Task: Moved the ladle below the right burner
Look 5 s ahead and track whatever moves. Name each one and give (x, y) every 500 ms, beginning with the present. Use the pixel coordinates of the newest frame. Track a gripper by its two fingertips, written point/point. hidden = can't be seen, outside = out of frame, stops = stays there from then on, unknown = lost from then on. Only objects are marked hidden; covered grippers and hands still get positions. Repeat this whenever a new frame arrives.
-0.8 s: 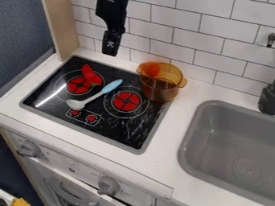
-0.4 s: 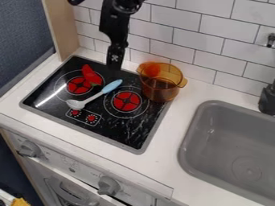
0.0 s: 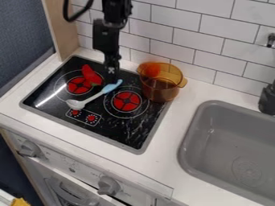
white ladle with blue handle: (94, 95) (93, 93) (93, 90) (90, 91) (90, 92) (99, 98) (109, 114) (115, 125) (117, 126) stops
black robot gripper: (110, 84)/(112, 74) (109, 88)/(110, 80) (108, 93)/(108, 85) (104, 96)/(105, 89) (104, 99)/(105, 92) (110, 109)/(112, 102) (117, 130)/(121, 123) (123, 142)/(127, 136) (121, 144)/(129, 133) (118, 139)/(133, 124) (116, 122)/(142, 107)

